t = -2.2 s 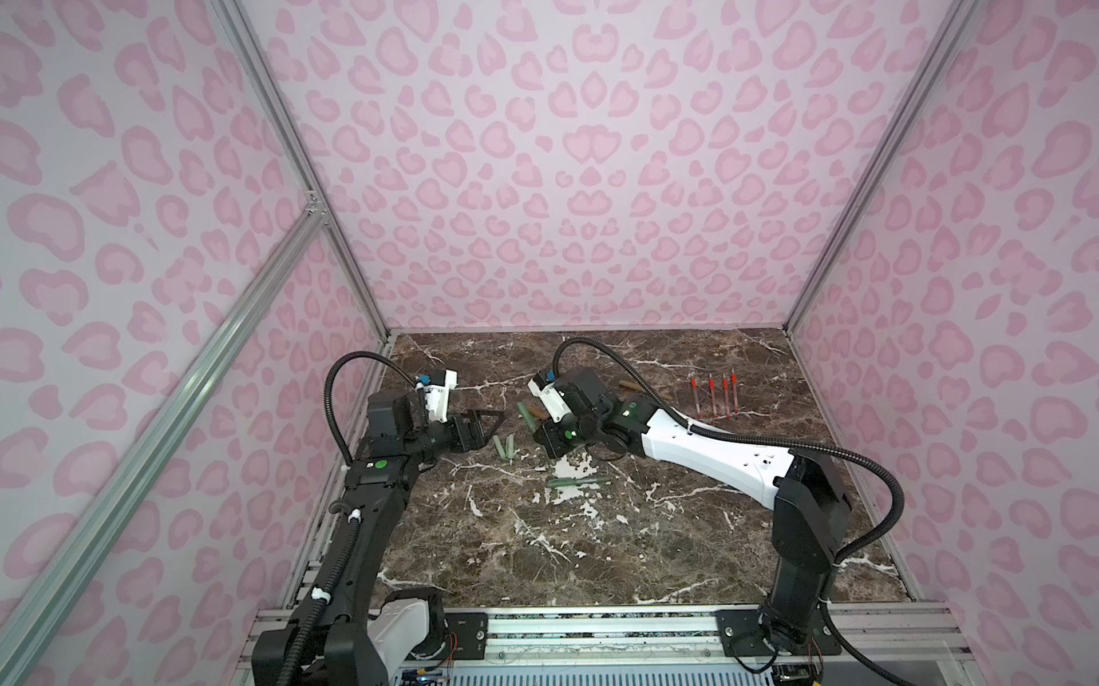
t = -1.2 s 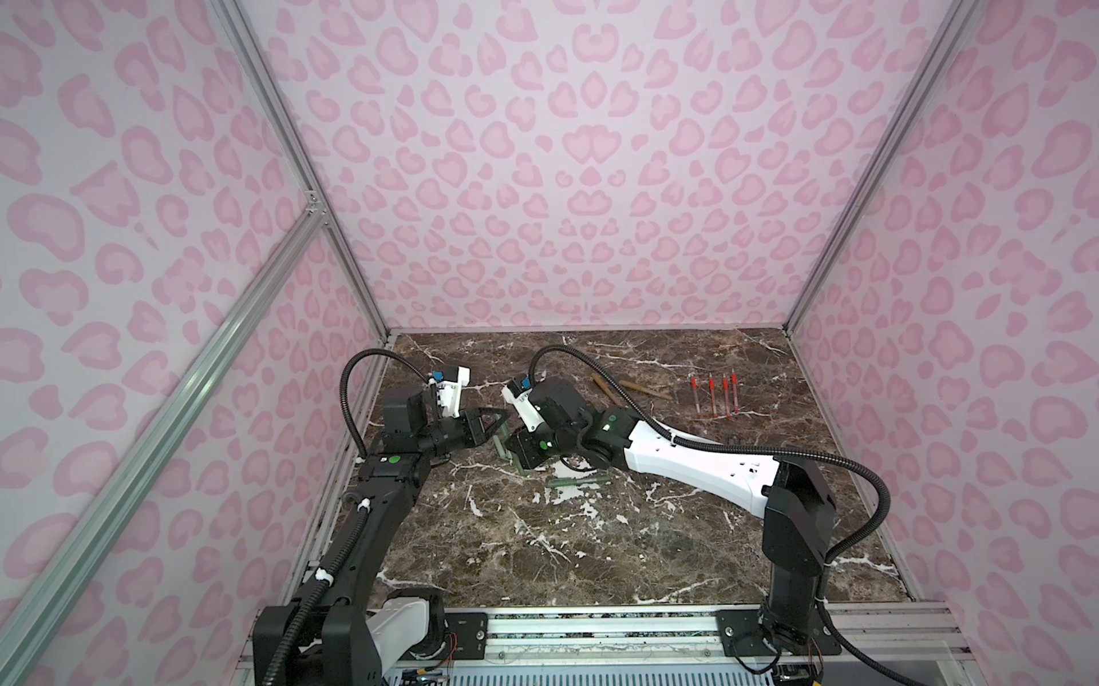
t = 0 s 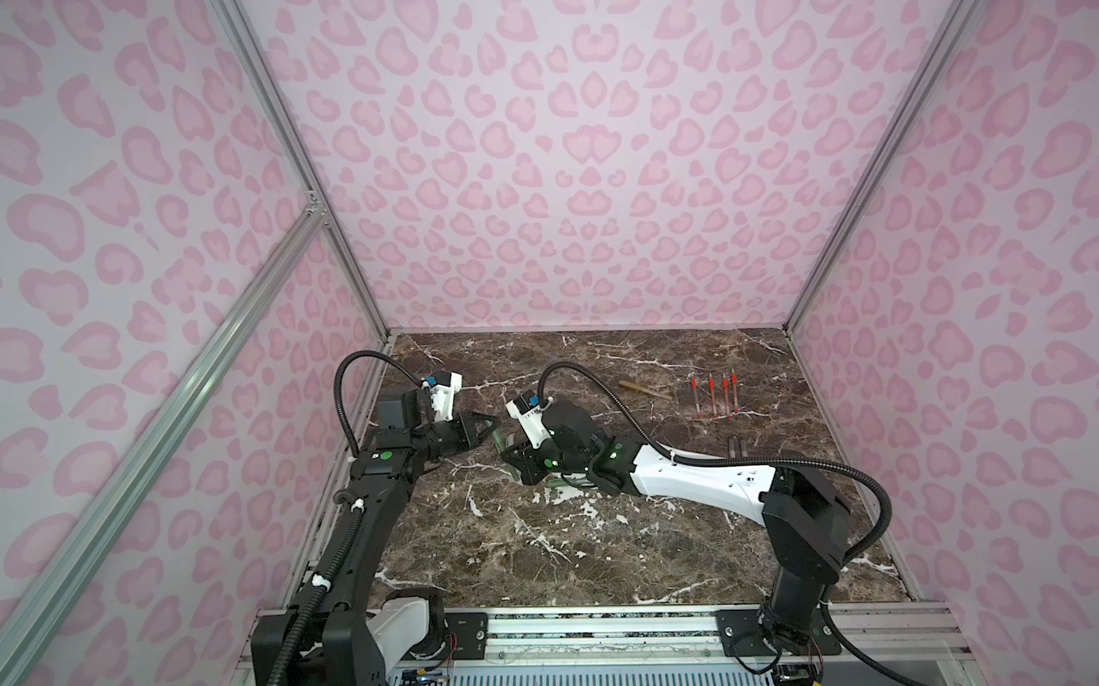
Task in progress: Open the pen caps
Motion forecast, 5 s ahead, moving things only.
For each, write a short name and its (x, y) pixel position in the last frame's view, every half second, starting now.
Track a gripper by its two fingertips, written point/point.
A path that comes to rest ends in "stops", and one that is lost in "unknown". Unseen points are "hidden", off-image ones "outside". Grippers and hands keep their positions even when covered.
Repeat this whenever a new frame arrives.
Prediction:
green pen body: (505, 451) (541, 480) (603, 456) (675, 449) (697, 454) (713, 457) (716, 459) stops
green pen cap: (495, 430) (483, 408) (505, 420) (519, 442) stops
robot's left gripper: (495, 419)/(497, 418) (482, 392)/(484, 391) (505, 406)/(507, 405) (525, 428)/(528, 428) (534, 439)/(537, 438) (534, 441)/(538, 440) (523, 432)/(540, 429) (503, 423)/(533, 425) (455, 418)/(495, 418) (444, 412)/(484, 411) (442, 410)/(482, 409)
robot's right gripper: (505, 459)/(507, 458) (546, 497)/(548, 495) (603, 464)/(605, 464) (675, 462)/(677, 462) (705, 471)/(707, 471) (709, 470)/(711, 471) (714, 467)/(716, 467) (721, 465)/(723, 465) (722, 459)/(724, 459) (718, 461)/(722, 462) (714, 443)/(727, 445)

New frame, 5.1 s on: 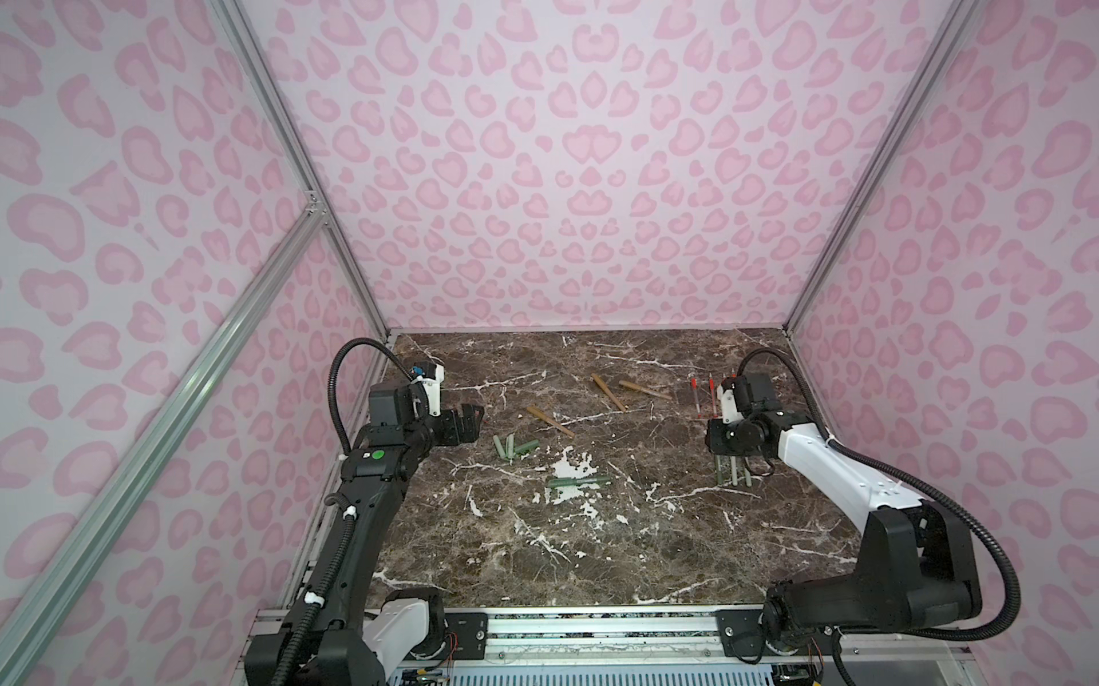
green pen body: (584, 480) (584, 480) (584, 480) (584, 480) (577, 472) (563, 454) (541, 449) (520, 451) (518, 444) (517, 429) (521, 433)
green pen cap: (560, 484) (560, 484) (560, 484) (560, 484) (558, 463) (549, 437) (530, 430) (513, 432) (509, 423) (504, 408) (508, 412)
robot's left gripper: (442, 410)/(482, 408) (440, 410)/(480, 408) (437, 410)/(478, 408) (436, 411)/(476, 408) (436, 411)/(476, 408) (466, 411)/(498, 413) (504, 415)/(521, 417) (520, 420)/(522, 420) (512, 415)/(514, 414) (499, 394)/(501, 393) (504, 395)/(506, 394)
robot's right gripper: (706, 441)/(720, 442) (643, 456)/(663, 448) (591, 478)/(603, 463) (580, 490)/(586, 477) (584, 485)/(585, 483) (570, 465)/(572, 464) (532, 454)/(534, 453) (521, 456)/(523, 455) (520, 457)/(522, 456) (547, 486)/(547, 485) (540, 469)/(549, 463)

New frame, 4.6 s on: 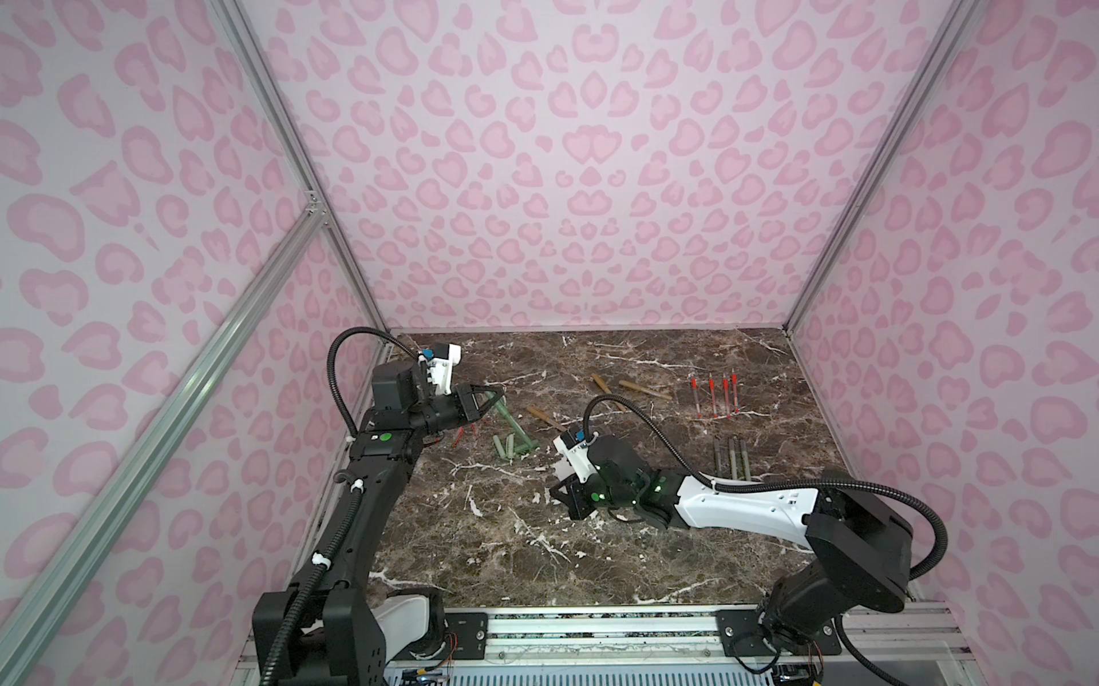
green pen body: (517, 427) (523, 435) (540, 459) (556, 484) (601, 475) (663, 451) (690, 450) (693, 450) (696, 452) stops
green pen cap: (503, 406) (512, 415) (515, 414) (510, 405) (522, 422) (544, 453) (539, 452) (536, 443) stops
robot's left gripper: (499, 392)/(501, 391) (511, 400)/(513, 399) (524, 410)/(527, 410) (517, 409)/(519, 409) (524, 399)/(527, 398) (552, 438)/(555, 439) (547, 446)/(550, 448) (536, 433)/(547, 437) (535, 423)/(552, 428) (506, 428)/(538, 440) (456, 413)/(496, 418)
robot's right gripper: (551, 491)/(552, 491) (537, 461)/(547, 456) (524, 446)/(526, 445) (534, 465)/(536, 464) (587, 476)/(590, 475) (658, 458)/(661, 458) (689, 462)/(692, 462) stops

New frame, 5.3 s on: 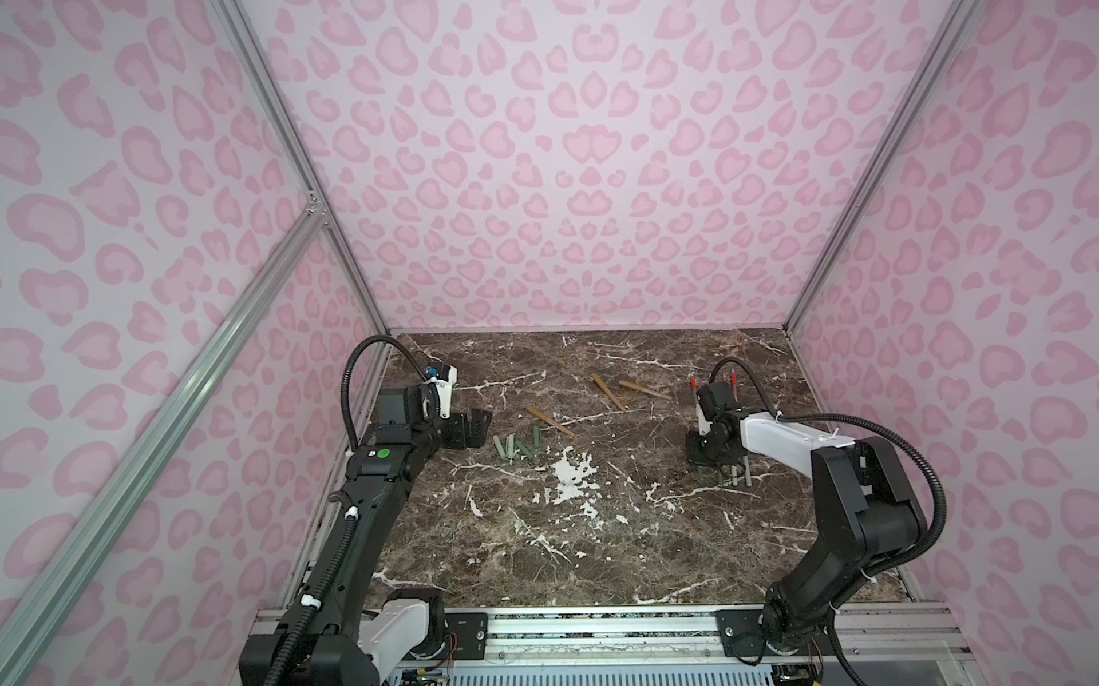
brown pen body: (553, 424) (553, 424) (553, 424) (553, 424) (553, 424) (554, 425) (536, 425) (515, 428) (507, 439) stops
brown pen cap: (532, 412) (532, 412) (532, 412) (532, 412) (532, 412) (535, 412) (522, 408) (506, 409) (501, 418) (498, 417) (495, 425)
robot's left gripper: (449, 411)/(490, 413) (445, 410)/(486, 411) (442, 409)/(483, 410) (438, 410)/(479, 410) (437, 410)/(478, 410) (438, 410)/(479, 409) (465, 409)/(496, 406) (490, 415)/(507, 410) (498, 405)/(499, 405) (494, 404)/(496, 403) (488, 413)/(490, 412)
robot's right gripper: (697, 459)/(700, 460) (696, 442)/(708, 443) (624, 419)/(643, 416) (563, 412)/(578, 406) (551, 425)/(563, 419) (558, 428)/(560, 427) (544, 429)/(546, 428) (513, 434)/(515, 434) (502, 439)/(504, 439) (494, 441)/(501, 439) (499, 458)/(501, 457)

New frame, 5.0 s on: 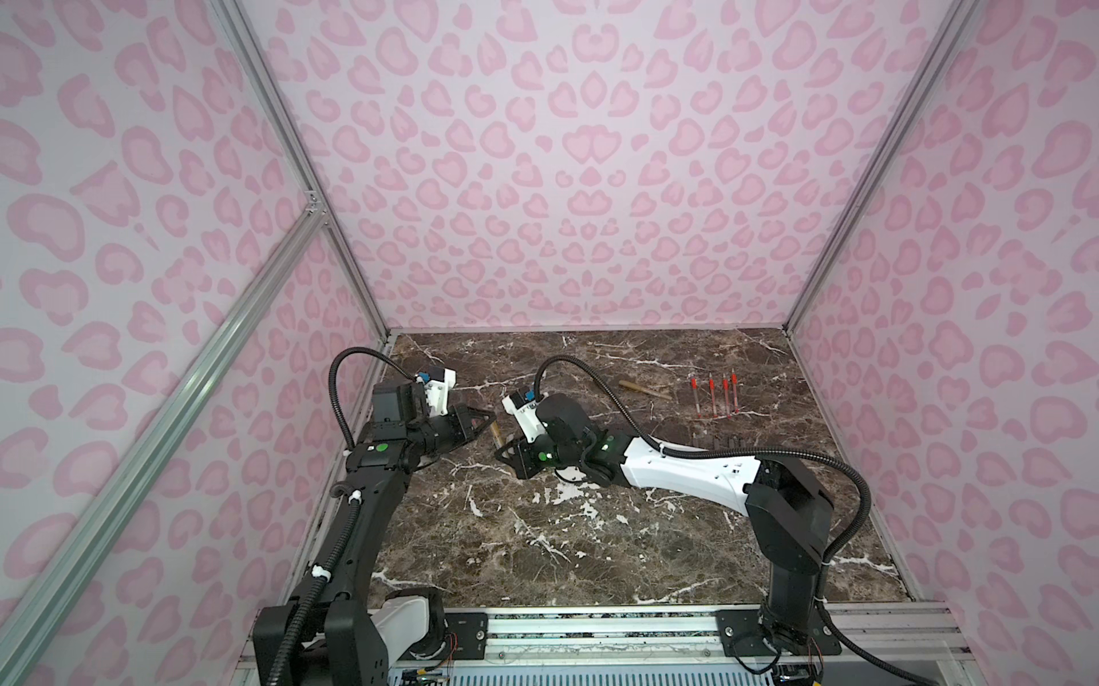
brown pen body: (503, 446) (555, 471) (610, 458) (654, 455) (666, 456) (679, 457) stops
brown pen cap: (495, 425) (466, 417) (467, 450) (472, 469) stops
robot's left gripper: (488, 413)/(490, 412) (461, 401)/(463, 399) (463, 445)/(466, 444) (476, 460)/(479, 459) (475, 469)/(481, 468) (464, 460)/(484, 455) (442, 450)/(479, 448) (439, 444)/(478, 441) stops
robot's right gripper: (499, 458)/(501, 457) (547, 480)/(550, 479) (612, 462)/(615, 461) (661, 469)/(664, 469) (675, 468)/(678, 468) (686, 461)/(689, 462) (685, 460)/(688, 460) (683, 464)/(688, 464) (679, 459)/(690, 460) (649, 413)/(665, 412) (606, 392)/(621, 389)

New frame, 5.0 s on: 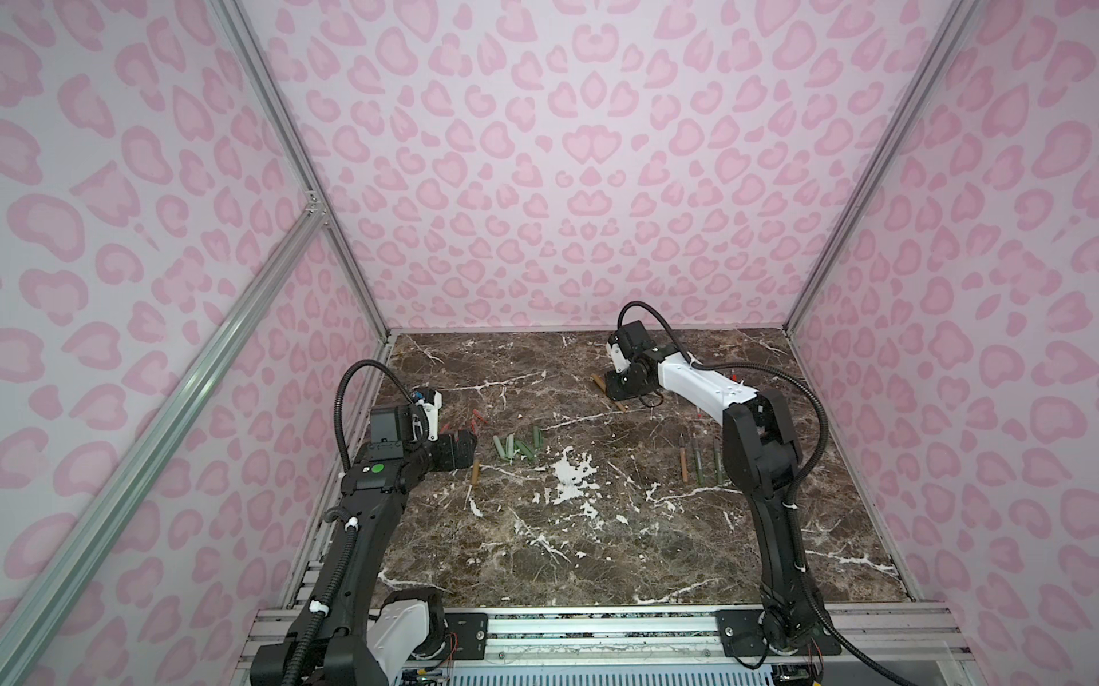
brown pen body: (611, 396) (611, 396) (602, 401) (582, 413) (544, 427) (525, 435) (519, 441) (517, 445) (515, 449) (536, 463) (586, 462)
brown pen cap: (599, 382) (599, 382) (592, 385) (573, 395) (535, 407) (519, 416) (514, 422) (511, 426) (508, 430) (487, 416) (464, 429)
robot's left gripper: (434, 440)/(475, 437) (432, 440)/(473, 437) (430, 426)/(471, 422) (455, 406)/(490, 399) (495, 418)/(518, 410) (512, 414)/(521, 410) (514, 411)/(517, 410) (512, 412)/(515, 411) (506, 421)/(509, 419) (480, 396)/(482, 395) (459, 414)/(463, 413)
robot's right gripper: (608, 393)/(623, 390) (604, 398)/(615, 395) (606, 407)/(608, 406) (584, 420)/(586, 419) (542, 436)/(545, 436) (522, 438)/(525, 437) (515, 442)/(523, 439) (514, 443)/(515, 443) (513, 458)/(516, 457) (545, 483)/(548, 482) (586, 471)/(589, 470)

